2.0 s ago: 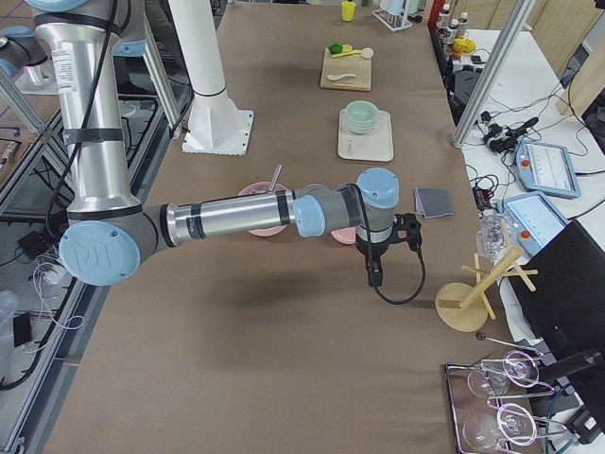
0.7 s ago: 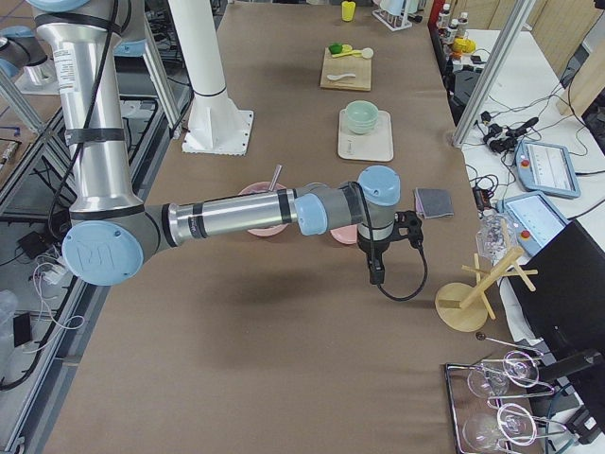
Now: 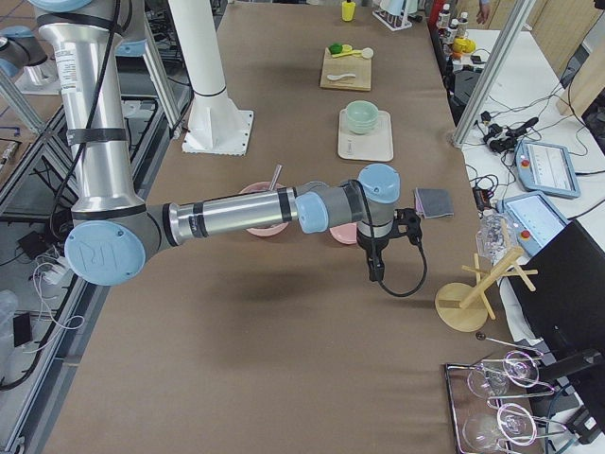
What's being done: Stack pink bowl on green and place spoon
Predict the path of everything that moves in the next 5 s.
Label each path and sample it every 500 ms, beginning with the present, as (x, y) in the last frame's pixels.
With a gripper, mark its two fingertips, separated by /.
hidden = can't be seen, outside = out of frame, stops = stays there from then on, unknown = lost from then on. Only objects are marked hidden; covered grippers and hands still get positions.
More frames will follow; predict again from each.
small pink bowl: (347, 230) (347, 230) (347, 230) (347, 230) (347, 230) (347, 230) (347, 230) (360, 197) (372, 165) (375, 137) (369, 114)
robot's left gripper: outside/(347, 3) outside/(347, 3) (349, 3)/(347, 11) (350, 7)/(348, 14) (352, 8)/(351, 15) (353, 8)/(353, 15) (354, 8)/(354, 15) (358, 14)/(360, 21) (360, 37)/(365, 43) (352, 56)/(358, 64) (348, 61)/(354, 69)
robot's right gripper: (367, 249)/(373, 278) (364, 251)/(373, 280) (357, 241)/(368, 267) (354, 229)/(362, 253) (349, 226)/(357, 249) (347, 230)/(354, 251) (348, 240)/(350, 248) (356, 228)/(356, 229) (372, 175)/(372, 176) (370, 125)/(370, 126) (363, 109)/(363, 110)

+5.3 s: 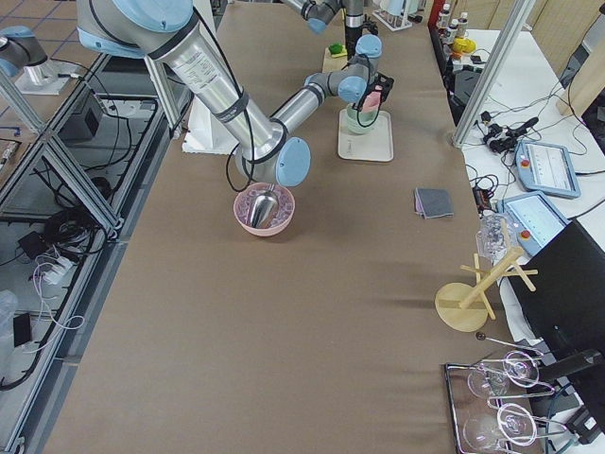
robot's left gripper: (348, 62)/(353, 69) (344, 66)/(350, 74) (343, 69)/(347, 77) stops
robot's right gripper: (359, 110)/(359, 110) (355, 110)/(354, 111) (355, 112)/(355, 112) (356, 116)/(356, 117) (363, 106)/(357, 118) (380, 98)/(370, 116) (386, 95)/(376, 115) (389, 96)/(378, 115) (390, 99)/(379, 118) stops

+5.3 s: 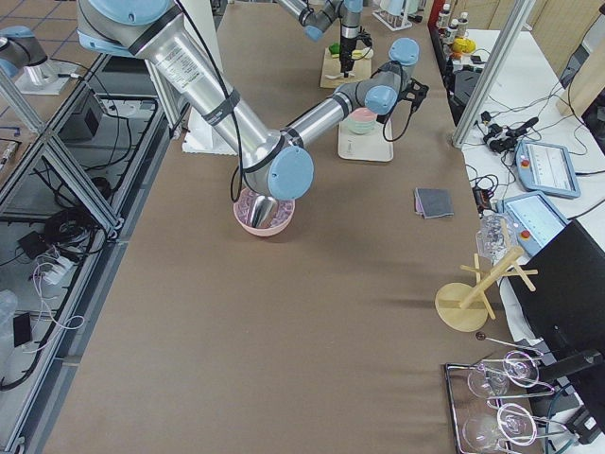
white spoon: (340, 77) (340, 77) (340, 77) (345, 79) (359, 86) (367, 94) (370, 102) (372, 108) stops
robot's left gripper: (341, 73)/(344, 78) (340, 74)/(343, 79) (341, 77)/(342, 79) (346, 80)/(347, 81) (361, 85)/(363, 86) (372, 96)/(374, 98) (367, 86)/(372, 91) (367, 58)/(367, 66) (361, 30)/(357, 39) (350, 22)/(348, 30) (352, 13)/(348, 21)
robot's right gripper: (392, 102)/(381, 122) (393, 102)/(382, 122) (402, 112)/(390, 133) (410, 141)/(399, 164) (408, 160)/(397, 185) (407, 160)/(397, 185) (407, 161)/(397, 186) (397, 195)/(394, 222) (381, 245)/(384, 275) (369, 282)/(377, 312) (369, 286)/(379, 317)

